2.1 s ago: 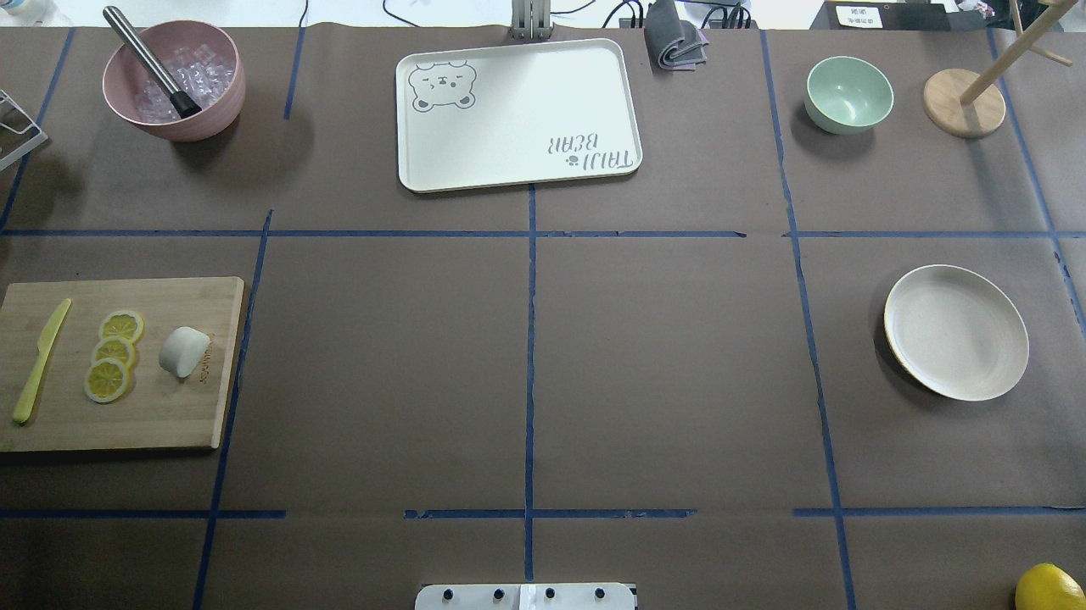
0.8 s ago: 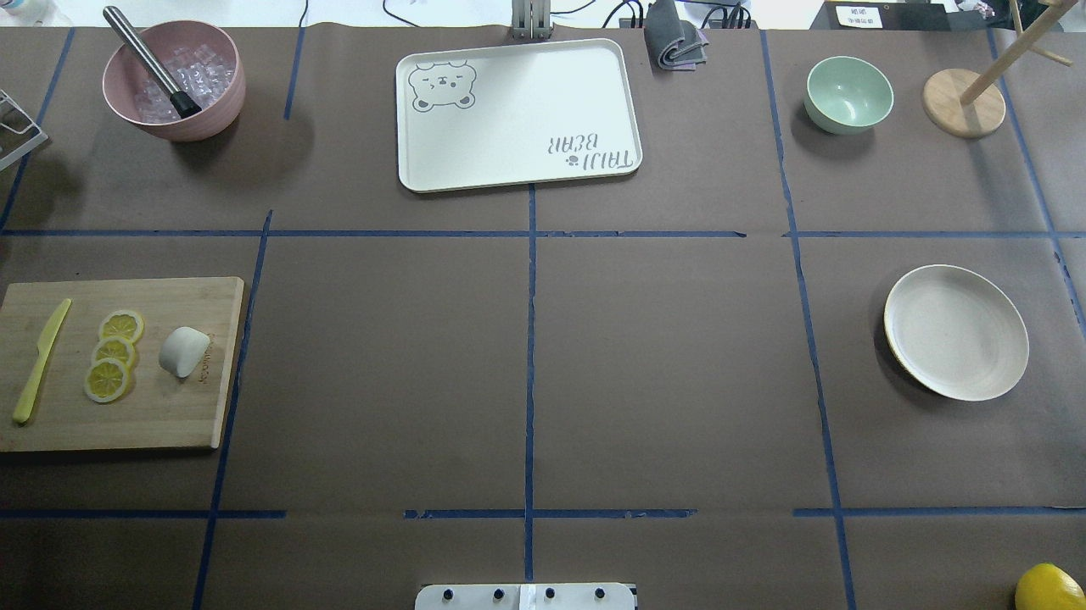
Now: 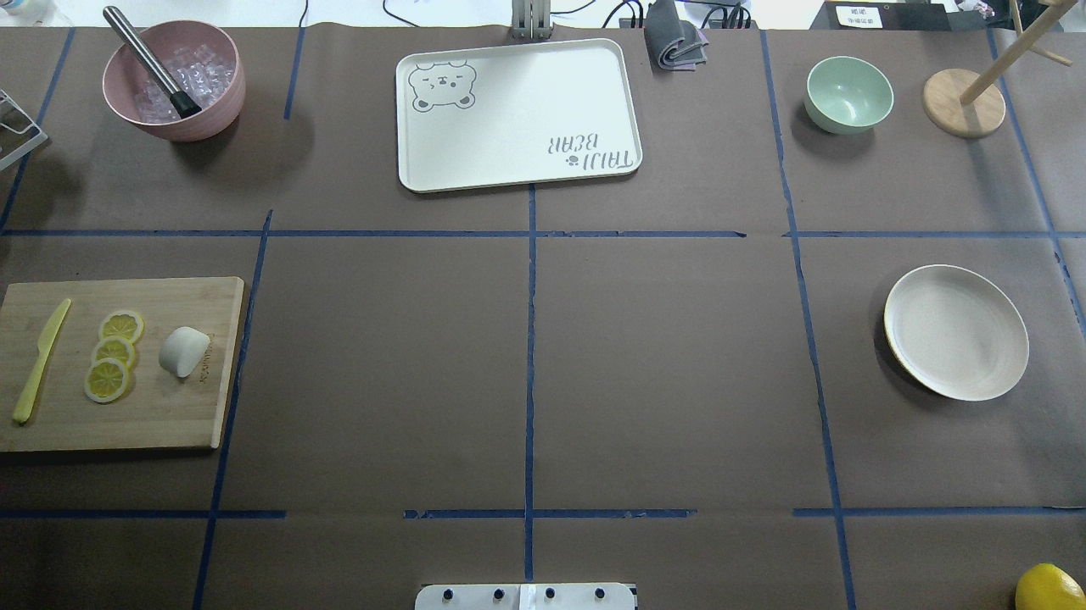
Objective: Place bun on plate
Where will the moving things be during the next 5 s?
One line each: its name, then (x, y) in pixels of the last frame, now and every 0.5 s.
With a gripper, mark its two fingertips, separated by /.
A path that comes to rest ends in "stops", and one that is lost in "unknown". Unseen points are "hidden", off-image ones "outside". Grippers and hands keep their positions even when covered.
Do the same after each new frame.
round cream plate: (955, 332) (955, 332) (955, 332) (955, 332) (955, 332) (898, 311) (797, 273) (660, 273) (562, 293) (535, 308) (532, 312)
robot's right gripper: outside (1065, 281)/outside (1016, 296)/(1073, 301) (996, 314)/(1047, 319) (999, 326)/(1025, 329) (989, 323)/(991, 323) (895, 269)/(897, 271) (714, 284)/(716, 285) (613, 306)/(615, 307) (600, 318)/(602, 319) (596, 319)/(606, 322)

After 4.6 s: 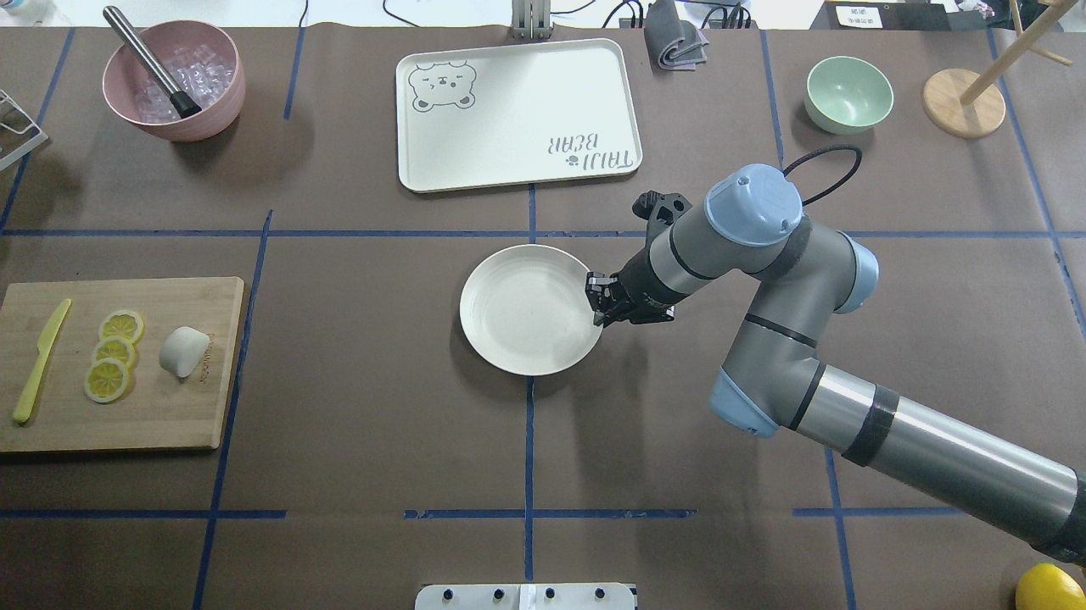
white bun: (183, 351) (183, 351) (183, 351) (183, 351) (183, 351) (183, 351) (183, 351) (183, 351) (184, 351) (185, 351) (213, 335)
robot's left gripper: outside outside outside outside (47, 299)/(96, 329) (109, 305)/(159, 338) (147, 319)/(198, 348) (156, 332)/(206, 362) (160, 341)/(205, 366) (179, 350)/(197, 361) (211, 338)/(224, 344)
robot's right gripper: (599, 319)/(602, 320) (593, 318)/(609, 323) (616, 270)/(669, 292) (792, 198)/(843, 227) (882, 223)/(933, 241) (915, 240)/(971, 246) (985, 242)/(1045, 238) (999, 246)/(1060, 241) stops

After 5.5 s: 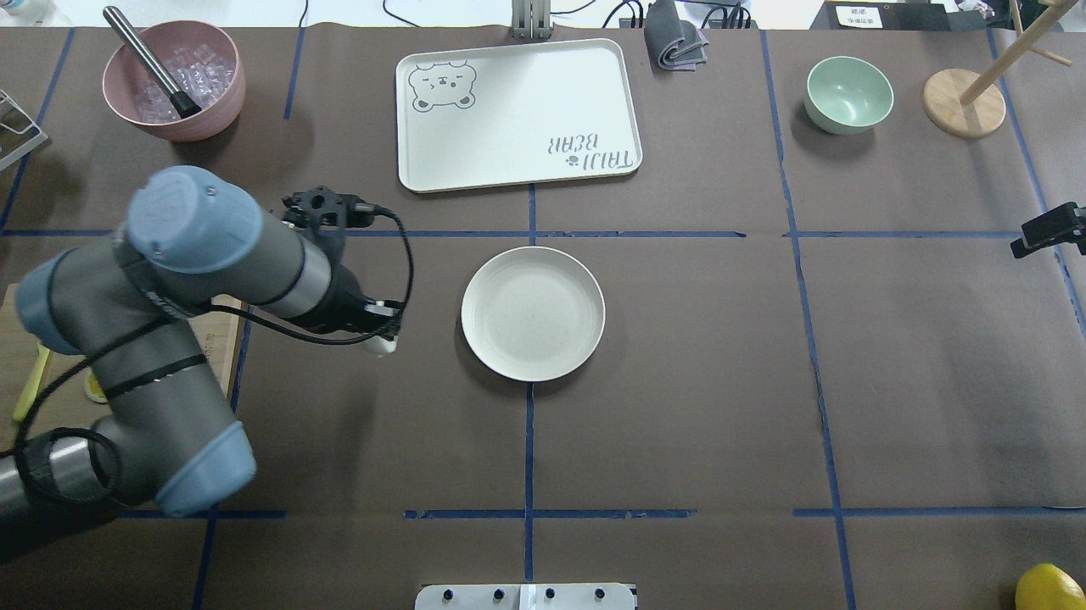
white bun: (380, 330) hidden (543, 322) stops
robot's left gripper: (375, 331)/(392, 333) (510, 330)/(527, 330) (535, 319)/(552, 319) (534, 326)/(555, 326) (525, 327)/(561, 328) (512, 316)/(572, 317) (412, 283)/(478, 288) (188, 243)/(256, 265) outside outside outside
robot's right gripper: (1016, 251)/(1077, 248) (1018, 253)/(1079, 250) (1019, 254)/(1080, 251) (1020, 256)/(1081, 253) (1020, 256)/(1081, 253) (1019, 256)/(1080, 252) (1027, 255)/outside (1061, 260)/outside outside outside outside

